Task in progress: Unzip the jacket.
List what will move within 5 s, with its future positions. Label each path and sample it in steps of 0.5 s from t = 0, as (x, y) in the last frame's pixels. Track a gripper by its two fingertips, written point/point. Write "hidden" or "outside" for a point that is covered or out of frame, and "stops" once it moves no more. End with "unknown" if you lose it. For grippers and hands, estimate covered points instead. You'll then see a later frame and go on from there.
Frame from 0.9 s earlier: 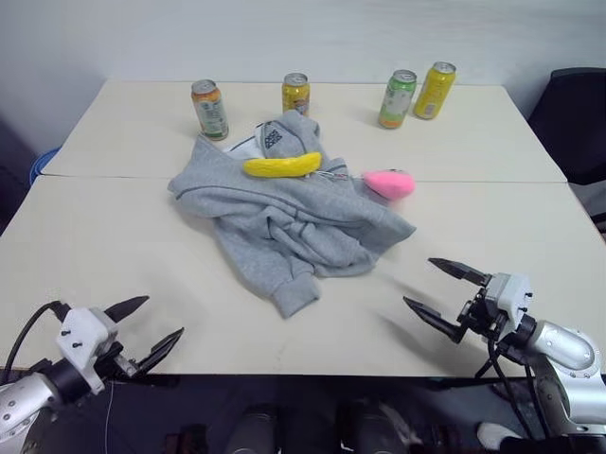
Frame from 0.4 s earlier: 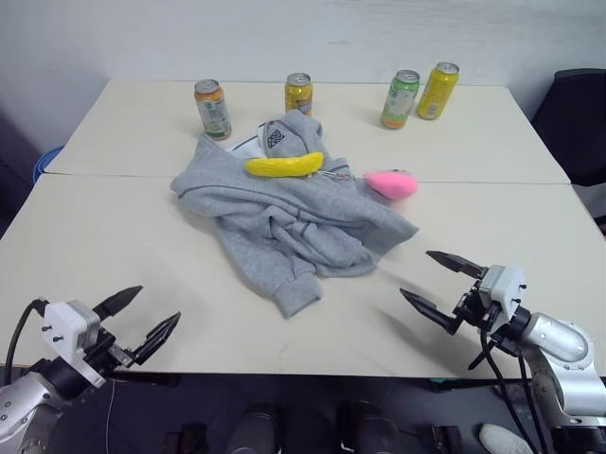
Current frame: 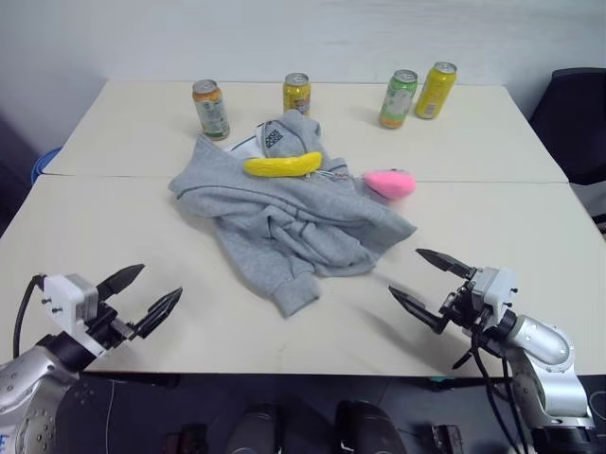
gray zip jacket: (287, 210) (287, 210) (287, 210) (271, 210) (278, 209) (287, 209) (278, 206) (293, 220) (305, 259) (310, 287) (306, 297)
yellow banana: (282, 166) (282, 166) (289, 164) (152, 157) (40, 244) (19, 323) (9, 329) (9, 329) (15, 323) stops
pink plush toy: (389, 184) (389, 184) (389, 184) (376, 180) (382, 182) (389, 184) (380, 177) (381, 177) (375, 184) (372, 188) (367, 187)
left gripper: (145, 265)/(182, 288) (248, 131)/(277, 158) (281, 162)/(294, 177) (143, 168)/(167, 169) (38, 241)/(56, 239) (5, 233)/(70, 242) (202, 186)/(214, 208) (218, 241)/(219, 249) (219, 308)/(221, 317) (196, 323)/(204, 349) (188, 242)/(200, 283)
right gripper: (416, 250)/(388, 287) (430, 217)/(394, 249) (446, 226)/(403, 253) (395, 215)/(361, 257) (365, 221)/(340, 268) (365, 236)/(347, 279) (336, 240)/(320, 270) (354, 266)/(349, 275) (413, 301)/(408, 312) (442, 294)/(437, 314) (417, 190)/(407, 207)

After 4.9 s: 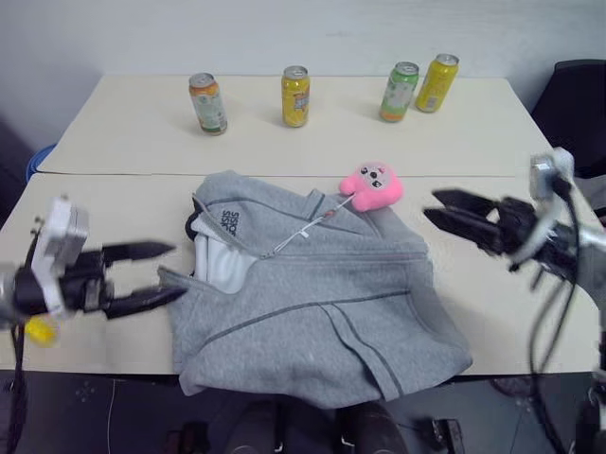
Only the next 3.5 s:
gray zip jacket: (308, 297) (298, 299) (301, 293) (296, 293) (291, 293) (287, 295) (282, 301) (290, 298)
yellow banana: (19, 320) (8, 336) (8, 336) (7, 345) (7, 354) (7, 358) (7, 358) (13, 349)
pink plush toy: (372, 188) (346, 181) (364, 170) (445, 127) (526, 84) (580, 86) (530, 158) (524, 207)
left gripper: (175, 247)/(187, 288) (239, 224)/(249, 263) (247, 245)/(259, 281) (235, 252)/(247, 292) (222, 258)/(235, 303) (214, 264)/(227, 310) (203, 279)/(218, 320) (149, 277)/(168, 319)
right gripper: (433, 193)/(423, 212) (352, 178)/(341, 185) (375, 166)/(374, 172) (462, 127)/(458, 130) (549, 88)/(542, 89) (604, 89)/(597, 93) (546, 168)/(542, 173) (442, 226)/(427, 269)

